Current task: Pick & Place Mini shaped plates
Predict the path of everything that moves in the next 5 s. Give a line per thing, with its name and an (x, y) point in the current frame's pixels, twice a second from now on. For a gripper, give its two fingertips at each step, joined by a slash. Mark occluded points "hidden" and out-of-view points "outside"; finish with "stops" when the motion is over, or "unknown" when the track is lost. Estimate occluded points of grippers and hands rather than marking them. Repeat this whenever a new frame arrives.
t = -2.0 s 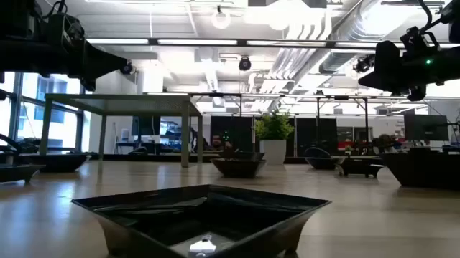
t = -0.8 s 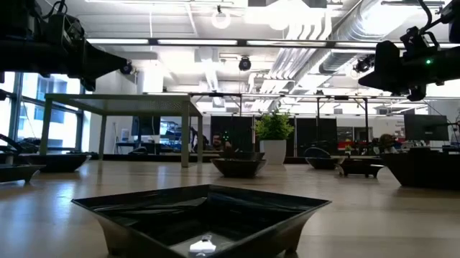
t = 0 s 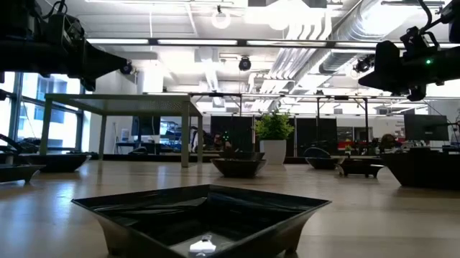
robot's left gripper: (127, 68)/(127, 68) (127, 68)/(127, 68) (127, 68)/(127, 68) (127, 68)/(127, 68) (127, 67)/(127, 67) (126, 44)/(126, 44) (136, 54)/(136, 54) (128, 62)/(128, 62) (74, 108)/(74, 105) (64, 135)/(65, 135) (65, 146)/(70, 144)

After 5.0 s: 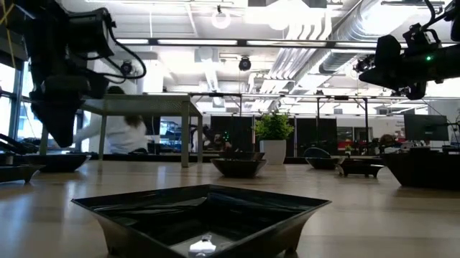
black oval mini dish: (55, 163) (55, 163) (57, 163) (79, 138) (129, 59) (143, 55) (111, 84) (103, 88) hidden hidden hidden
robot's left gripper: (65, 146)/(70, 144) (67, 149)/(73, 148) (54, 161)/(58, 160) (69, 138)/(70, 138) (123, 52)/(123, 52) (127, 62)/(127, 62) (95, 81)/(95, 81) (89, 86)/(89, 86) (87, 91)/(87, 91) (80, 92)/(87, 91) (93, 61)/(94, 61)
robot's right gripper: (360, 78)/(361, 79) (361, 78)/(362, 79) (361, 80)/(361, 81) (361, 80)/(362, 81) (361, 81)/(362, 81) (362, 81)/(363, 81) (362, 81)/(362, 81) (362, 84)/(363, 84) (362, 84)/(363, 85) (362, 84)/(363, 85) (360, 69)/(360, 69)

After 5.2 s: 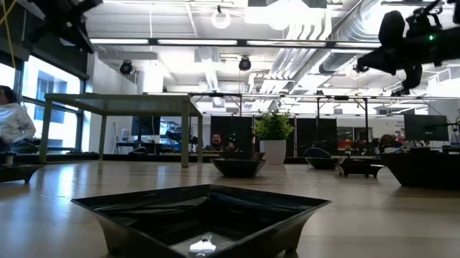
black faceted mini bowl: (426, 170) (426, 170) (426, 170) (426, 170) (426, 170) (426, 170) (426, 170) (430, 169) (390, 144) (368, 146) (354, 157)
robot's left gripper: (94, 52)/(95, 52) (109, 42)/(110, 42) (121, 31)/(121, 31) (156, 40)/(156, 40) (157, 49)/(157, 49) (163, 48)/(163, 48) (162, 68)/(162, 68) (162, 69)/(162, 69) (160, 69)/(160, 69) (148, 85)/(148, 85) (148, 84)/(148, 84)
robot's right gripper: (358, 62)/(358, 62) (334, 64)/(334, 64) (328, 62)/(328, 62) (326, 67)/(326, 67) (345, 86)/(346, 88) (409, 129)/(409, 138) (422, 153)/(420, 157) (413, 162)/(413, 163) (383, 138)/(383, 139) (306, 81)/(306, 82) (352, 119)/(361, 129)

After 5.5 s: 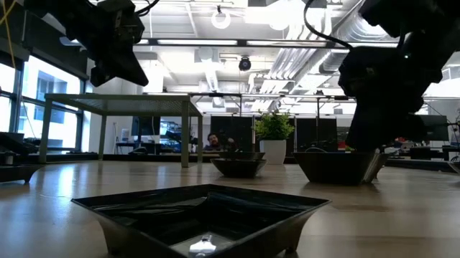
black faceted mini bowl: (340, 168) (330, 151) (320, 134) (291, 111) (193, 88) (144, 148) (139, 156) (136, 162) (135, 161) (134, 159) (157, 66)
robot's left gripper: (147, 84)/(147, 84) (147, 84)/(147, 84) (151, 79)/(151, 79) (142, 50)/(142, 50) (124, 55)/(124, 55) (119, 54)/(119, 54) (119, 81)/(119, 81) (135, 122)/(136, 121) (136, 153)/(143, 149) (136, 157)/(136, 157) (155, 61)/(155, 61)
robot's right gripper: (350, 148)/(356, 156) (348, 167)/(351, 172) (346, 166)/(346, 166) (312, 105)/(312, 105) (200, 99)/(200, 99) (164, 142)/(165, 143) (180, 96)/(185, 101) (250, 64)/(251, 64) (294, 51)/(294, 52) stops

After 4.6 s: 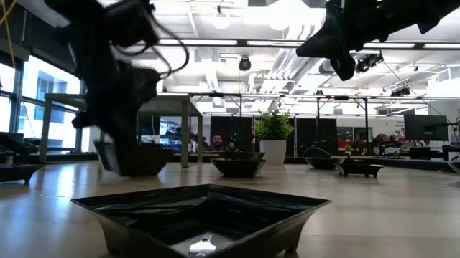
black faceted mini bowl: (134, 159) (163, 42) (162, 71) (160, 95) (157, 98) stops
robot's left gripper: (135, 149)/(136, 149) (158, 50)/(158, 50) (161, 68)/(161, 68) (157, 94)/(157, 94) (155, 96)/(157, 96) (159, 63)/(160, 62) (186, 15)/(186, 15) (196, 41)/(196, 41) stops
robot's right gripper: (296, 53)/(296, 53) (297, 53)/(297, 54) (297, 53)/(297, 53) (297, 53)/(297, 54) (297, 54)/(297, 54) (304, 48)/(304, 52) (340, 93)/(343, 99) (376, 130)/(383, 134) (378, 150)/(391, 155) (369, 164)/(382, 168) (374, 168)/(376, 169)

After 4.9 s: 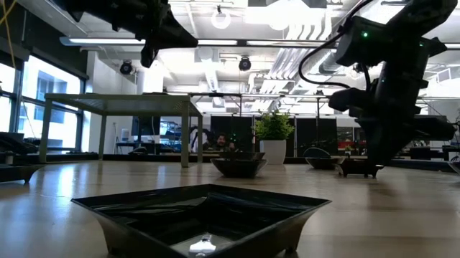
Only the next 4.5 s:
black footed mini plate: (359, 168) (358, 169) (356, 170) (355, 170) (349, 170) (349, 170) (341, 164) (301, 104) (267, 42) (256, 17)
robot's left gripper: (197, 44)/(197, 44) (197, 44)/(197, 44) (197, 44)/(197, 44) (197, 44)/(197, 44) (197, 44)/(197, 44) (196, 47)/(196, 47) (196, 47)/(196, 47) (198, 58)/(200, 53) (222, 35)/(226, 24) (230, 17)/(234, 6)
robot's right gripper: (372, 168)/(377, 169) (369, 167)/(369, 167) (368, 166)/(371, 167) (363, 167)/(367, 168) (355, 172)/(360, 174) (351, 169)/(360, 173) (353, 169)/(354, 169) (306, 102)/(306, 102) (270, 30)/(271, 30) (266, 15)/(266, 15)

